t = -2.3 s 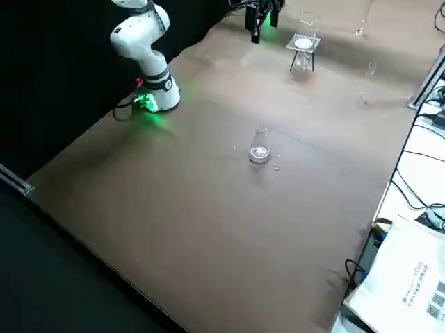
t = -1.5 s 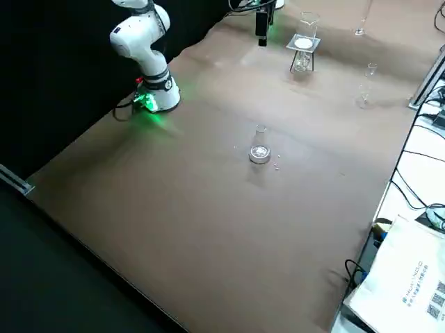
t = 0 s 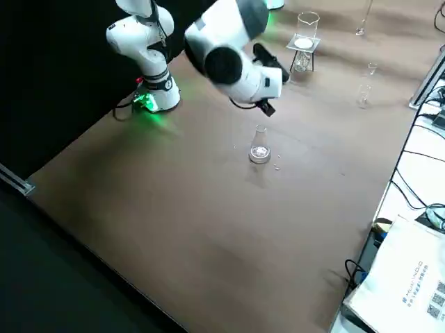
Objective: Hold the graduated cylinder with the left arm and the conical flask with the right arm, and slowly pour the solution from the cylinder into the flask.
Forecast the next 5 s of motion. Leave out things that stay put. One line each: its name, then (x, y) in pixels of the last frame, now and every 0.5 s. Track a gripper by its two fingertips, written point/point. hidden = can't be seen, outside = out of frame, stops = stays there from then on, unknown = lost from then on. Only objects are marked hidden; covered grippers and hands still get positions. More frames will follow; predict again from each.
robot's left gripper: outside outside outside outside outside outside/(384, 1) (365, 1)/(381, 6) (364, 2)/(379, 7) (366, 6)/(373, 9) stops
robot's right gripper: (267, 108)/(249, 88) (265, 118)/(243, 102) (263, 125)/(241, 113) (262, 127)/(240, 117) (260, 132)/(238, 122) (263, 137)/(242, 126) (264, 136)/(244, 125) (265, 134)/(245, 124) (269, 131)/(249, 123) stops

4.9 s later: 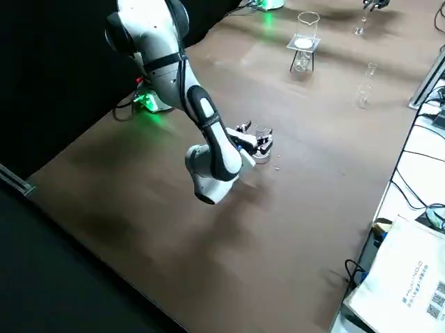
clear conical flask: (261, 146) (261, 146) (261, 146) (261, 146) (261, 146) (261, 146) (261, 147) (263, 146) (268, 141) (274, 126) (280, 110)
glass graduated cylinder: (365, 12) (370, 10) (372, 7) (373, 4) (373, 1) (366, 0) (358, 0) (351, 0) (345, 0) (339, 1) (334, 2)
robot's left gripper: (366, 6)/(372, 8) (368, 5)/(374, 7) outside outside outside outside outside outside outside/(339, 3) (331, 2)/(336, 5) (330, 3)/(335, 7)
robot's right gripper: (271, 131)/(251, 124) (270, 131)/(252, 124) (270, 131)/(252, 124) (271, 132)/(253, 126) (270, 132)/(254, 126) (269, 133)/(255, 128) (266, 133)/(258, 129) (268, 134)/(259, 131) (274, 128)/(264, 126) (280, 110)/(270, 109) (286, 94)/(275, 93)

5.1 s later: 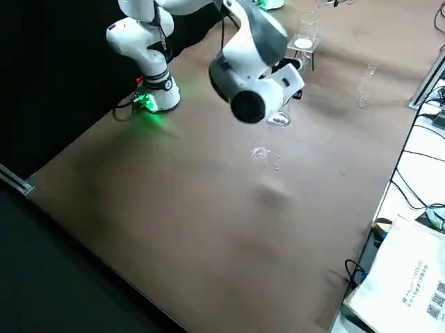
clear conical flask: (282, 106) (288, 88) (297, 73) (301, 57) (299, 44) (293, 38) (287, 32) (285, 26) (285, 22) (285, 17) (287, 11)
robot's left gripper: (331, 4)/(336, 7) (328, 6)/(333, 9) (329, 6)/(334, 9) (329, 6)/(334, 8) (328, 5)/(333, 8) (329, 5)/(334, 7) (329, 4)/(334, 7) (328, 4)/(333, 7) (328, 3)/(333, 6) outside outside
robot's right gripper: (289, 89)/(278, 88) (298, 72)/(286, 69) (308, 58)/(297, 56) (314, 42)/(303, 39) (306, 29)/(297, 24) (299, 26)/(291, 20) (298, 22)/(290, 17) (300, 18)/(292, 13) (301, 16)/(292, 10) (300, 8)/(292, 2) (302, 2)/outside

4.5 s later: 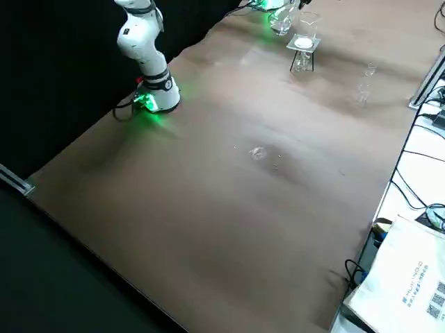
clear conical flask: (285, 17) (287, 10) (292, 12) (297, 14) (301, 16) (301, 18) (301, 19) stops
glass graduated cylinder: hidden hidden hidden hidden (370, 3) (368, 6) (366, 9) (365, 12) stops
robot's left gripper: outside outside outside outside outside outside/(372, 1) (364, 3)/(370, 5) (364, 3)/(371, 6) (362, 1)/(377, 6) outside outside
robot's right gripper: (300, 7)/(292, 2) (302, 2)/outside (305, 6)/(297, 3) (311, 7)/(303, 4) (314, 13)/(305, 11) (314, 15)/(305, 14) (312, 17)/(304, 16) (312, 18)/(303, 18) (311, 20)/(303, 19) stops

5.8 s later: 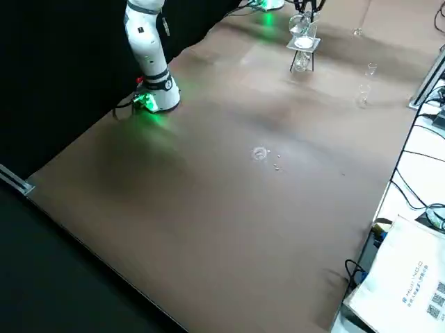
clear conical flask: (302, 23) (301, 20) (301, 17) (307, 32) (312, 46) (299, 88) (286, 126) (273, 137) (265, 144) (264, 146) (262, 147)
robot's right gripper: (312, 22)/(303, 22) (314, 18)/(305, 18) (314, 14)/(305, 13) (323, 13)/(314, 11) (326, 41)/(316, 37) (316, 76)/(305, 73) (296, 114)/(286, 111) (280, 122)/(271, 119) (271, 135)/(263, 131) (273, 137)/(259, 131) (268, 150)/(248, 138)

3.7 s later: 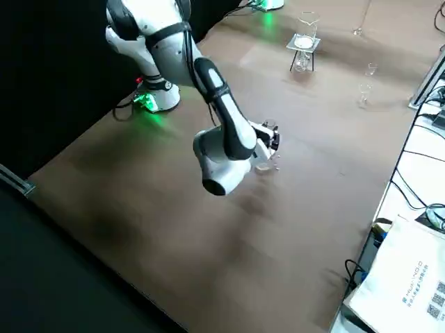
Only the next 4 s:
robot's right gripper: (275, 130)/(266, 126) (271, 135)/(262, 131) (274, 141)/(254, 131) (262, 159)/(242, 144) (279, 134)/(259, 114) (302, 90)/(291, 65) (294, 60)/(295, 36) (267, 39)/(276, 18) (250, 39)/(263, 22)

